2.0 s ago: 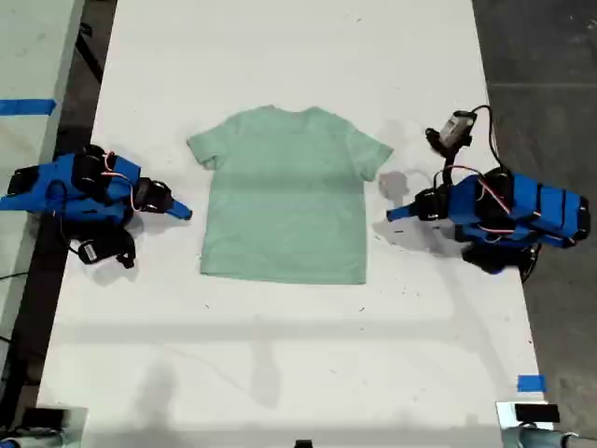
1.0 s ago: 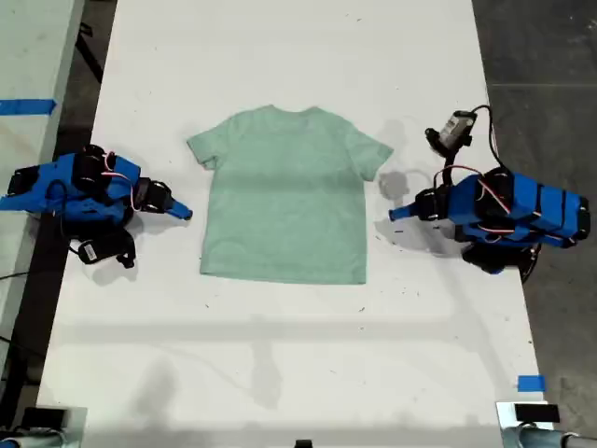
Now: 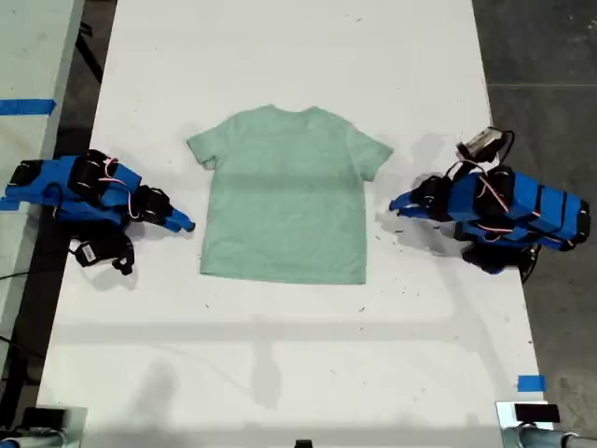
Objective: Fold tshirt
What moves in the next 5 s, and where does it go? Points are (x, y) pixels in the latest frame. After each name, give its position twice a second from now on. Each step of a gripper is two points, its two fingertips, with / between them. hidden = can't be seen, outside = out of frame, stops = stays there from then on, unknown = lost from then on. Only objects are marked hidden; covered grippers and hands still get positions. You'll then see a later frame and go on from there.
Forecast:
mint green t-shirt: (286, 194) (286, 194) (286, 194) (286, 194) (286, 194) (286, 194) (286, 194) (287, 194) (298, 193) (298, 192) (294, 193)
left gripper: (193, 227)/(179, 231) (194, 215)/(188, 219) (185, 190)/(179, 194) (176, 148)/(170, 152) (169, 118)/(162, 121) (166, 119)/(161, 122) (168, 123)/(162, 125) (170, 126)/(164, 129) stops
right gripper: (390, 206)/(398, 214) (392, 209)/(398, 214) (400, 190)/(405, 194) (402, 156)/(408, 158) (404, 125)/(411, 127) (382, 120)/(407, 124) (372, 145)/(399, 143) (372, 151)/(391, 147) (386, 154)/(391, 152) (369, 133)/(374, 133) (334, 140)/(339, 140)

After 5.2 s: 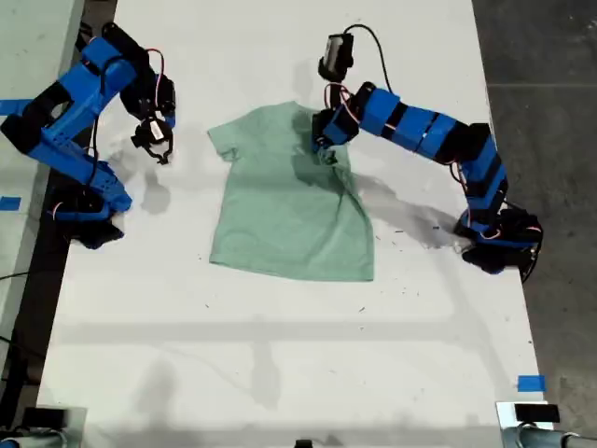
mint green t-shirt: (291, 194) (292, 195) (292, 196) (292, 196) (292, 196) (292, 196) (288, 192) (278, 184) (268, 181) (270, 180) (281, 182)
left gripper: (173, 128)/(166, 131) (174, 129)/(167, 132) (175, 130)/(167, 133) (201, 130)/(169, 131) (235, 127)/(186, 132) (247, 139)/(204, 140) (245, 139)/(216, 141) (226, 136)/(217, 138) (210, 132)/(205, 134) (233, 129)/(226, 131) (280, 135)/(265, 135)
right gripper: (315, 150)/(320, 149) (309, 144)/(323, 144) (303, 138)/(326, 138) (337, 139)/(360, 139) (350, 142)/(373, 144) (356, 145)/(379, 147) (360, 149)/(384, 152) (361, 152)/(385, 154) (363, 153)/(387, 155) stops

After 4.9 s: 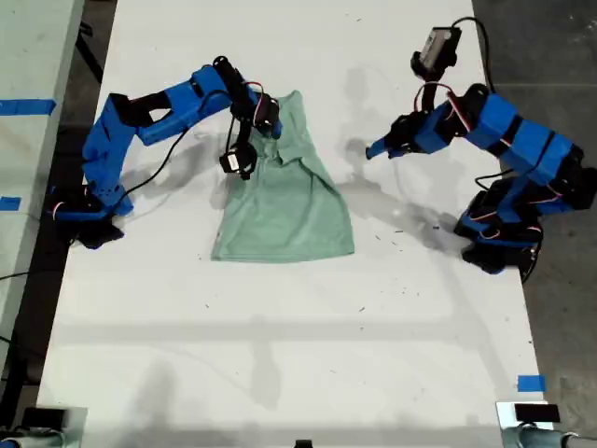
left gripper: (277, 136)/(270, 137) (293, 130)/(249, 128) (253, 141)/(204, 138) (246, 183)/(197, 178) (241, 191)/(192, 186) (234, 189)/(185, 186) (237, 190)/(188, 187) (236, 190)/(188, 187) (236, 190)/(188, 187) (237, 192)/(189, 189) (241, 202)/(194, 198)
right gripper: (367, 154)/(390, 157) (369, 156)/(393, 159) (369, 156)/(393, 159) (357, 182)/(382, 180) (339, 205)/(364, 200) (336, 221)/(355, 217) (346, 219)/(351, 217) (337, 223)/(342, 221) (301, 228)/(312, 225) (276, 234)/(304, 228) (294, 221)/(325, 215)

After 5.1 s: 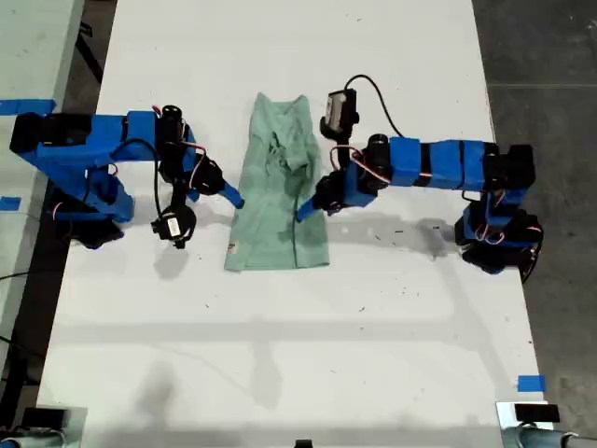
left gripper: (242, 204)/(195, 200) (253, 223)/(215, 224) (237, 221)/(223, 223) (243, 215)/(237, 217) (274, 218)/(255, 217) (277, 223)/(245, 219) (257, 225)/(220, 220) (238, 227)/(195, 220) (240, 237)/(198, 231) (245, 245)/(205, 239) (239, 247)/(219, 245)
right gripper: (298, 218)/(329, 213) (305, 218)/(336, 215) (305, 219)/(336, 216) (305, 219)/(336, 217) (308, 218)/(338, 215) (309, 220)/(338, 217) (306, 225)/(335, 221) (303, 230)/(332, 226) (290, 243)/(317, 238) (281, 254)/(305, 248) (285, 255)/(298, 251)

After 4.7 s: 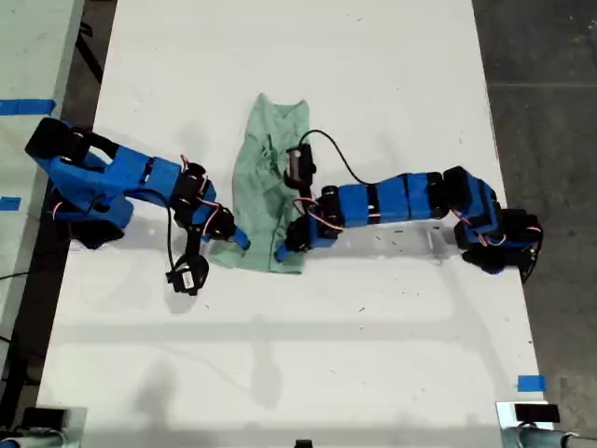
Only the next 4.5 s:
mint green t-shirt: (269, 189) (268, 188) (273, 200) (279, 213) (284, 185) (291, 152) (296, 146) stops
left gripper: (247, 246)/(209, 242) (234, 247)/(226, 246) (241, 249)/(233, 248) (247, 251)/(241, 250) (250, 187)/(244, 186) (258, 139)/(252, 139) (274, 137)/(243, 136) (271, 116)/(229, 116) (209, 177)/(200, 180) (187, 215)/(180, 217)
right gripper: (278, 258)/(300, 251) (290, 253)/(296, 251) (301, 260)/(307, 259) (312, 267)/(318, 266) (319, 191)/(325, 190) (328, 138)/(333, 137) (329, 137)/(354, 139) (341, 125)/(372, 132) (392, 175)/(399, 180) (394, 216)/(399, 219)

